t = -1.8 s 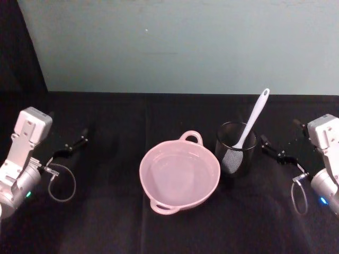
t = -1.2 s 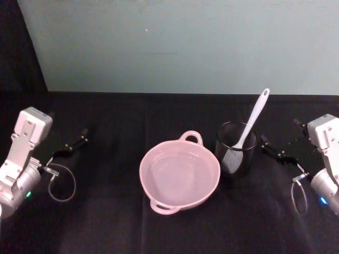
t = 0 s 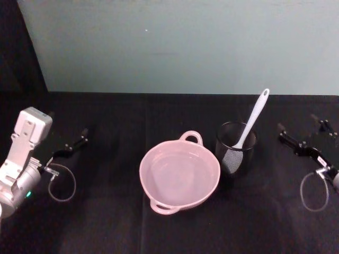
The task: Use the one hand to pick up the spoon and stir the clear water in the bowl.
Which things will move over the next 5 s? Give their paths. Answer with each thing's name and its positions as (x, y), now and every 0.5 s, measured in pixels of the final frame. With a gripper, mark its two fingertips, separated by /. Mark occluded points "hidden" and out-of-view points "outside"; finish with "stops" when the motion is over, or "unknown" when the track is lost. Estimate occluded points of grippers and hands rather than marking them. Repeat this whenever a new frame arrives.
white silicone spatula: (245, 134) (245, 134) (245, 134) (245, 134) (246, 129) (248, 124) (250, 109) (253, 94) (240, 95) (205, 122) (181, 146)
robot's right gripper: (278, 128)/(309, 119) (254, 111)/(273, 114) (249, 99)/(262, 106) (251, 99)/(261, 103) (256, 105)/(261, 106) (257, 95)/(260, 94) (260, 61)/(263, 59) (261, 55)/(265, 53) (257, 56)/(260, 54) (205, 91)/(207, 88) (180, 129)/(183, 125)

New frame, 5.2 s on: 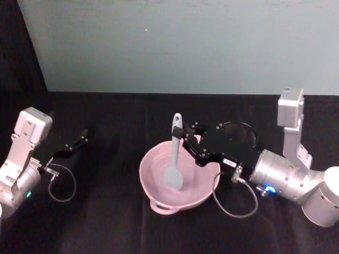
white silicone spatula: (175, 155) (180, 136) (195, 138) (172, 156) (182, 147) (193, 139) (177, 148) (170, 150) (184, 133) (190, 143) (164, 159)
robot's right gripper: (175, 132)/(178, 128) (179, 113)/(182, 111) (195, 117)/(198, 114) (171, 135)/(173, 131) (167, 120)/(170, 117) (194, 112)/(197, 109) (176, 135)/(178, 132) (161, 128)/(163, 125) (185, 110)/(187, 107) (189, 122)/(192, 119) (162, 138)/(164, 134)

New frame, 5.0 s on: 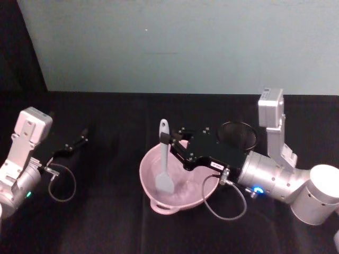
white silicone spatula: (164, 159) (174, 143) (181, 142) (185, 149) (182, 142) (180, 136) (179, 142) (180, 151) (161, 152) (182, 135) (184, 148)
robot's right gripper: (162, 138)/(164, 134) (165, 120)/(168, 117) (193, 113)/(195, 111) (180, 132)/(183, 129) (160, 131)/(162, 128) (173, 113)/(176, 110) (192, 113)/(194, 110) (178, 131)/(181, 128) (159, 129)/(161, 126) (183, 112)/(185, 110) (182, 127)/(185, 124)

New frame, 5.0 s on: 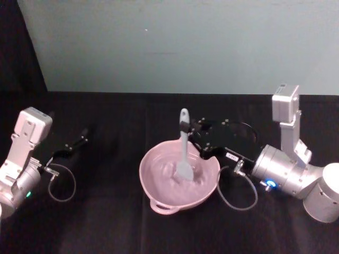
white silicone spatula: (184, 148) (164, 153) (175, 140) (184, 144) (163, 160) (168, 139) (176, 110) (192, 91) (222, 85) (230, 98) (238, 112)
robot's right gripper: (182, 127)/(185, 124) (158, 136)/(161, 132) (170, 117)/(172, 114) (188, 120)/(191, 117) (161, 138)/(163, 134) (164, 120)/(166, 116) (178, 85)/(181, 82) (194, 65)/(197, 61) (229, 58)/(232, 55) (251, 68)/(254, 66) (256, 86)/(259, 86)

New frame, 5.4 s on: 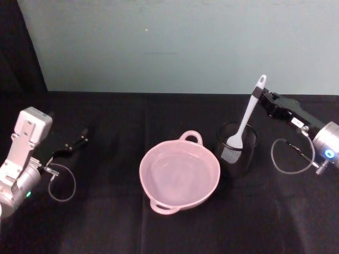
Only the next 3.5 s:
white silicone spatula: (245, 122) (242, 128) (243, 130) (245, 133) stops
robot's right gripper: (256, 93)/(258, 93) (253, 99)/(256, 99) (255, 101)/(257, 101) (255, 102)/(265, 103) (261, 119)/(282, 117) (282, 121)/(312, 110) (274, 135)/(304, 122) (272, 137)/(301, 124)

